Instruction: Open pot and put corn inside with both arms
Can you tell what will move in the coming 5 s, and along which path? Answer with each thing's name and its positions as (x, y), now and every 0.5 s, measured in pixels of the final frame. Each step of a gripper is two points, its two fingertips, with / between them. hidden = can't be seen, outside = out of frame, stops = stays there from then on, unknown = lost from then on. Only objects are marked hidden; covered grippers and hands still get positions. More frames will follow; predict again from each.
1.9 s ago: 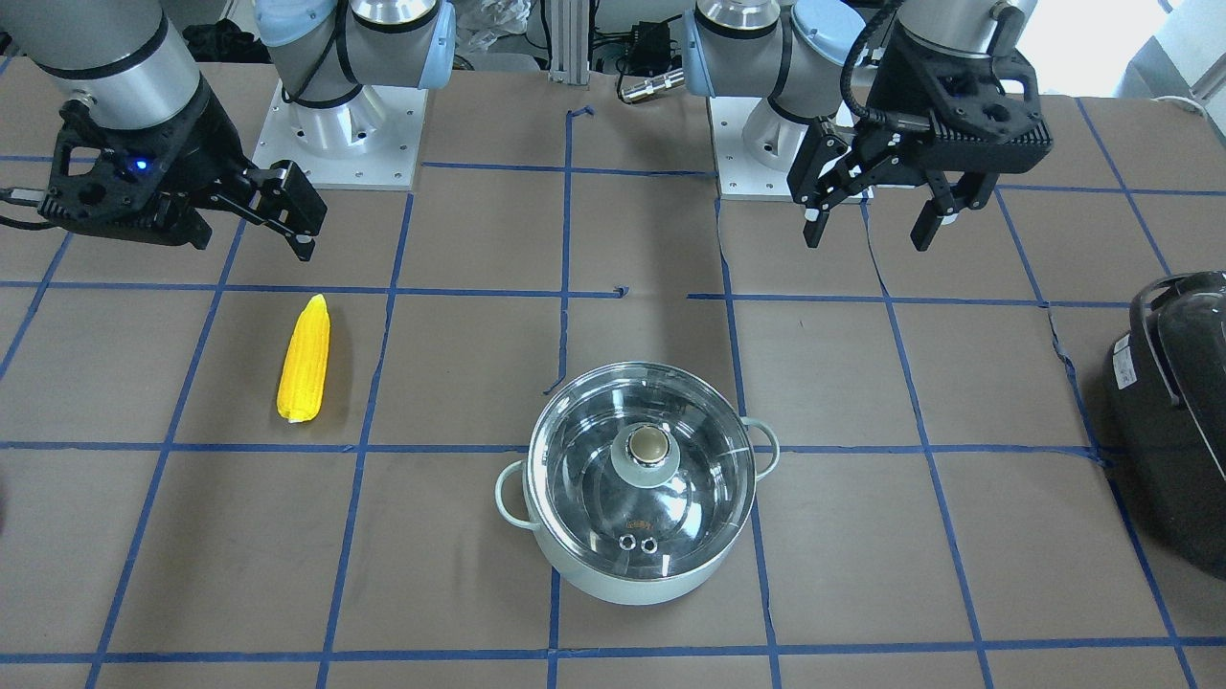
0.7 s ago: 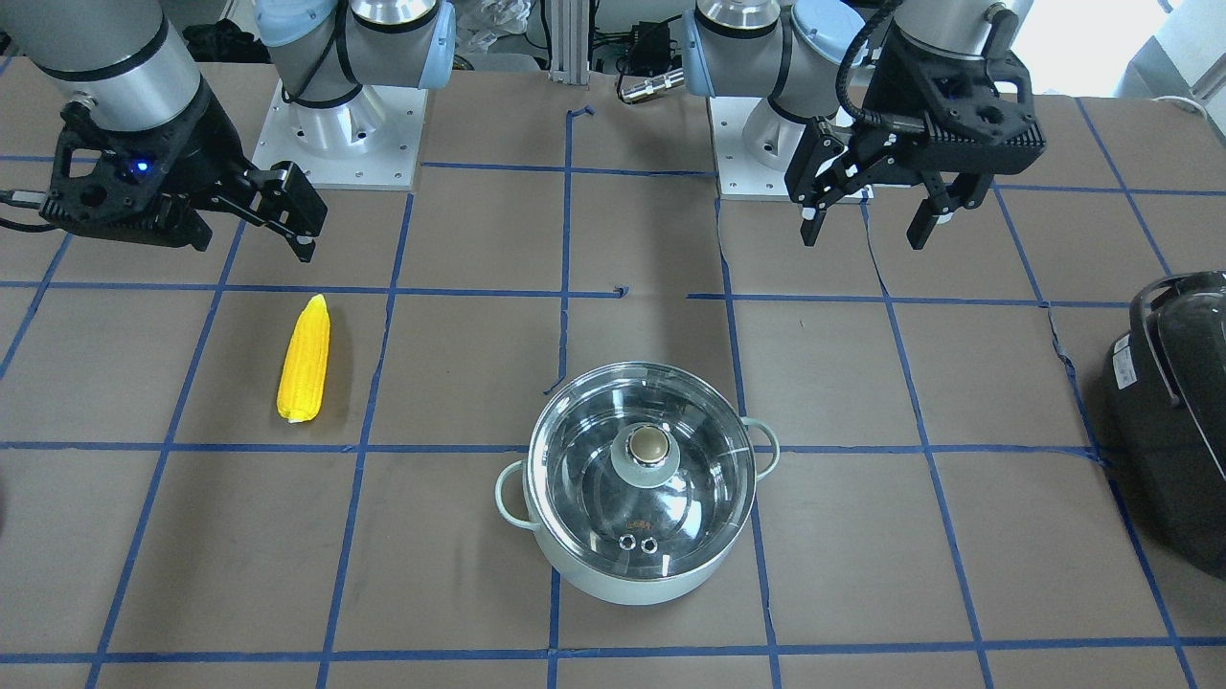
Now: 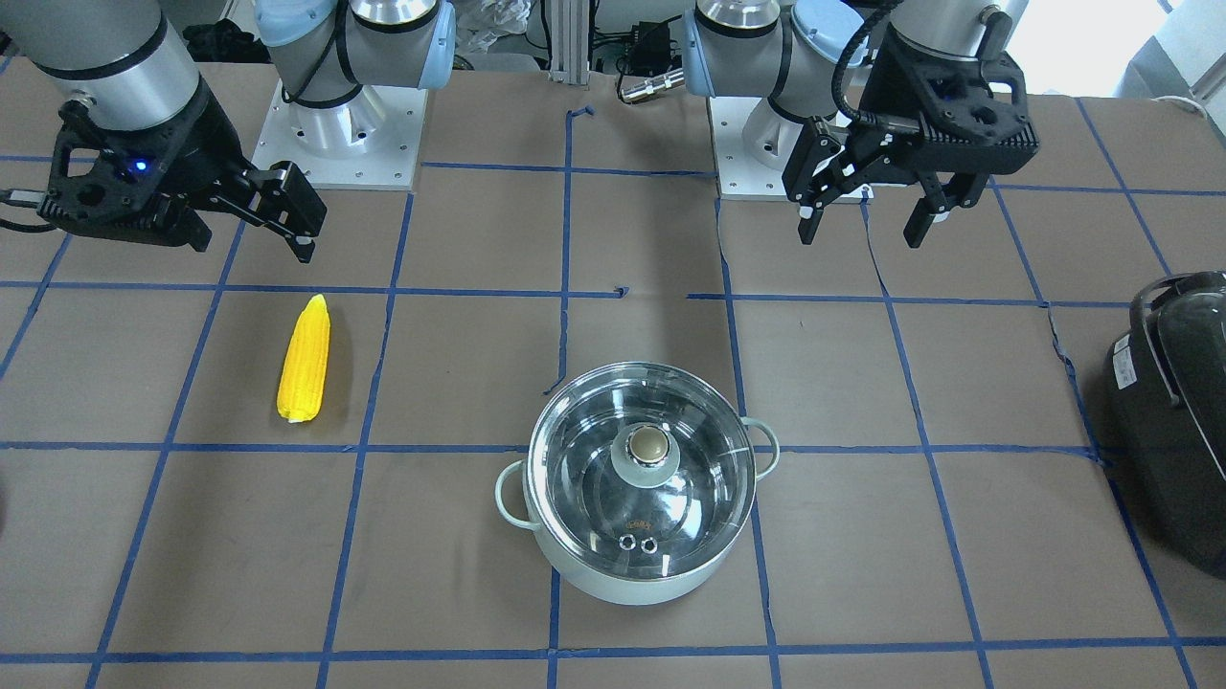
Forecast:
robot's left gripper: (904, 243)/(808, 240) (901, 246)/(805, 243) (903, 250)/(807, 247) (920, 247)/(820, 245) (919, 250)/(818, 246) (918, 250)/(818, 246) (917, 250)/(817, 246) (916, 252)/(817, 248) (862, 304)/(758, 299) (706, 418)/(611, 411) (698, 442)/(609, 442)
robot's right gripper: (307, 255)/(211, 244) (308, 255)/(212, 244) (308, 255)/(212, 244) (308, 255)/(212, 244) (308, 255)/(213, 245) (308, 257)/(213, 246) (308, 256)/(212, 245) (308, 256)/(212, 245) (305, 259)/(209, 248) (304, 268)/(212, 255) (310, 311)/(227, 302)

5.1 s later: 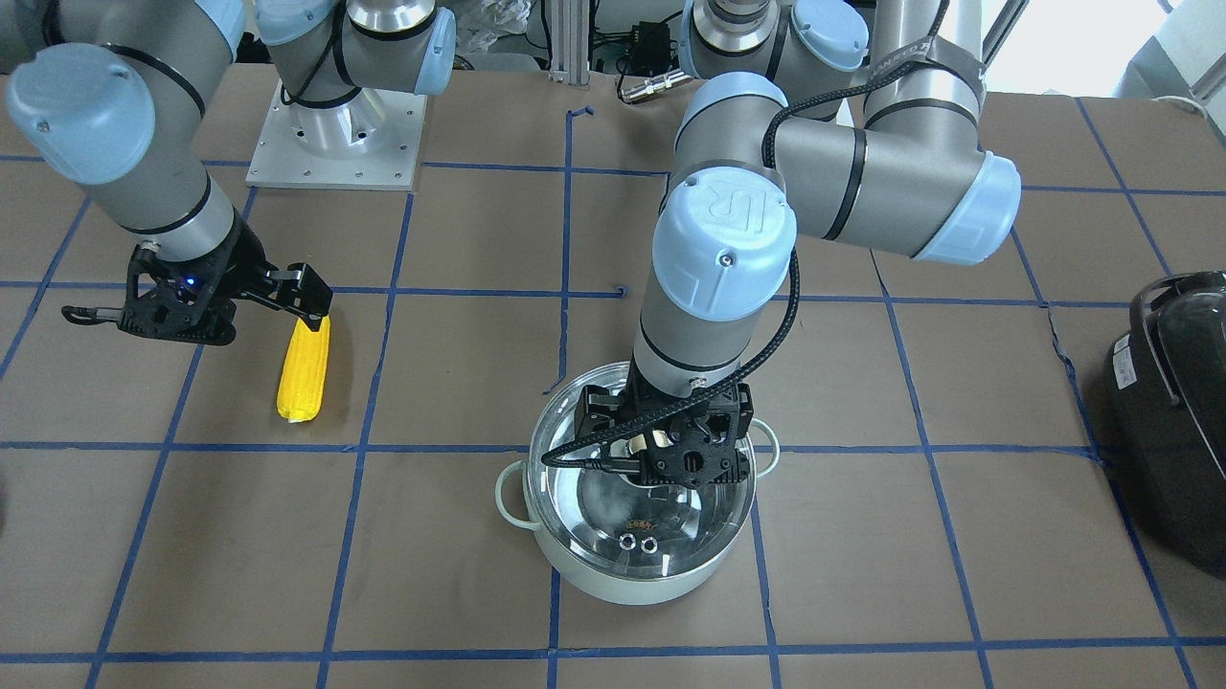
yellow corn cob: (305, 360) (305, 360) (305, 360) (305, 360) (315, 372) (327, 386) (338, 399) (480, 429) (607, 455) (638, 462) (652, 471)
glass pot lid: (642, 463) (653, 460) (664, 457) (676, 454) (774, 463) (876, 473) (978, 483) (961, 475) (937, 468) stops
robot's left gripper: (695, 445)/(608, 447) (686, 445)/(609, 447) (669, 446)/(624, 447) (700, 426)/(652, 426) (909, 424)/(861, 425) (1024, 453)/(984, 455) (999, 463)/(964, 465) (967, 453)/(932, 454) (965, 451)/(931, 453) (975, 449)/(926, 452) (981, 417)/(908, 419)
robot's right gripper: (315, 323)/(235, 314) (331, 347)/(258, 341) (337, 359)/(267, 355) (337, 362)/(273, 358) (320, 376)/(284, 375) (311, 397)/(277, 396) (400, 417)/(360, 415) (545, 446)/(511, 444) (632, 466)/(600, 463) (661, 468)/(630, 467) (670, 464)/(631, 465)

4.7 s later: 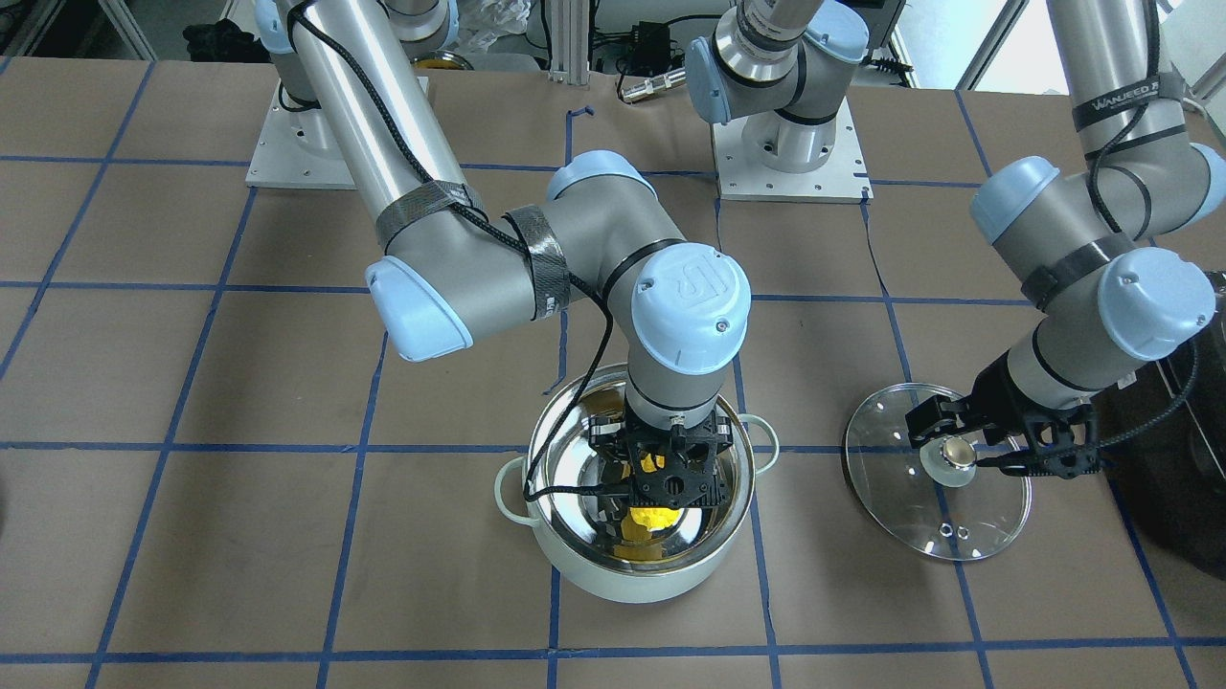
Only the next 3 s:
robot's left gripper: (982, 439)/(914, 443) (988, 389)/(911, 392) (983, 298)/(894, 302) (919, 207)/(823, 208) (874, 238)/(772, 230) (886, 247)/(785, 242) (887, 249)/(787, 245)
robot's right gripper: (667, 466)/(637, 465) (673, 463)/(627, 465) (692, 459)/(612, 462) (588, 436)/(496, 435) (385, 365)/(290, 361) (321, 283)/(227, 275) (333, 252)/(238, 243)

